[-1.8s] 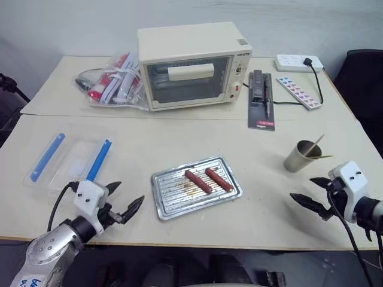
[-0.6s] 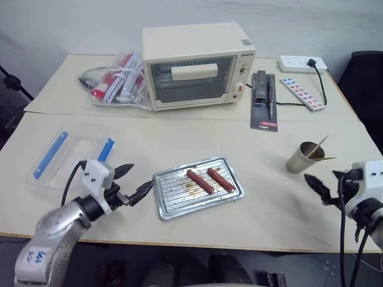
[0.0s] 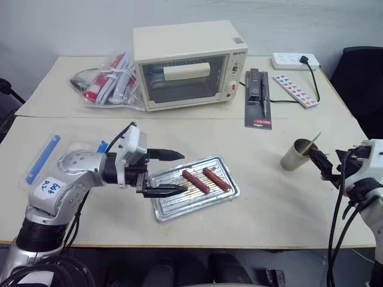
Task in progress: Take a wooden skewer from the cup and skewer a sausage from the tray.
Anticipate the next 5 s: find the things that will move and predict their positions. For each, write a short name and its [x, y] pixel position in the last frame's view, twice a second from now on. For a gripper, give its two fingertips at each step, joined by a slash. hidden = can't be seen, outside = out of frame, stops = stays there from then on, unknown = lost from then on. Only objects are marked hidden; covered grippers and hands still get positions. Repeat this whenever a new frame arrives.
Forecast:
wooden skewer: [308, 158] [306, 157] [307, 154] [273, 142] [236, 133] [231, 137] [225, 141] [223, 143] [220, 138] [222, 138] [215, 134]
left gripper: [185, 157]/[188, 189] [193, 150]/[194, 182] [195, 149]/[196, 182] [197, 141]/[202, 172] [200, 133]/[209, 163] [207, 134]/[214, 156] [213, 136]/[218, 149] [216, 139]/[217, 143] [217, 136]/[222, 151] [220, 137]/[224, 144] [208, 136]/[211, 141]
right gripper: [309, 149]/[335, 149] [309, 149]/[318, 148] [312, 147]/[315, 145] [286, 133]/[288, 130] [253, 122]/[255, 120] [247, 126]/[249, 123] [242, 130]/[244, 127] [239, 130]/[241, 127] [237, 126]/[239, 123] [239, 123]/[241, 121] [239, 142]/[243, 139]

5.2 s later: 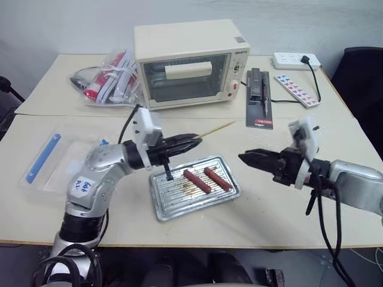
wooden skewer: [211, 132] [174, 142] [174, 142] [178, 138] [180, 138] [171, 161] [185, 177] [189, 178] [187, 175] [187, 176] [191, 176]
red sausage: [218, 179] [218, 179] [217, 179] [216, 180] [218, 179] [235, 175] [237, 182] [233, 183] [230, 183] [229, 182] [226, 180]
left gripper: [199, 135]/[202, 140] [168, 143]/[171, 148] [167, 143]/[171, 148] [170, 141]/[173, 145] [171, 141]/[174, 145] [164, 160]/[166, 164] [171, 174]/[173, 179] [175, 174]/[176, 180] [175, 172]/[175, 178] [174, 172]/[174, 178] [178, 172]/[178, 178]
right gripper: [238, 156]/[245, 151] [223, 179]/[235, 164] [213, 186]/[224, 174] [214, 183]/[220, 176] [215, 182]/[221, 176] [234, 180]/[237, 171] [236, 187]/[239, 178] [233, 188]/[236, 178] [230, 189]/[233, 178] [229, 188]/[232, 177] [226, 185]/[229, 175]

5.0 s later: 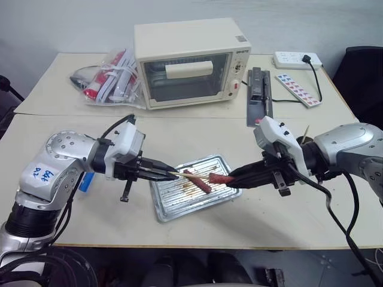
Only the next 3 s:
wooden skewer: [191, 176] [196, 179] [192, 180] [138, 150] [73, 160] [62, 164] [76, 166]
red sausage: [226, 180] [220, 182] [214, 182] [156, 134] [84, 141] [68, 149] [77, 155]
left gripper: [178, 172]/[178, 178] [186, 173]/[186, 181] [182, 176]/[183, 183] [130, 156]/[134, 158] [65, 170]/[71, 170] [42, 174]/[53, 175] [33, 173]/[53, 176]
right gripper: [226, 185]/[229, 175] [220, 187]/[222, 177] [223, 181]/[220, 164] [223, 153]/[222, 135] [216, 144]/[216, 124] [209, 144]/[212, 121] [210, 148]/[213, 125]

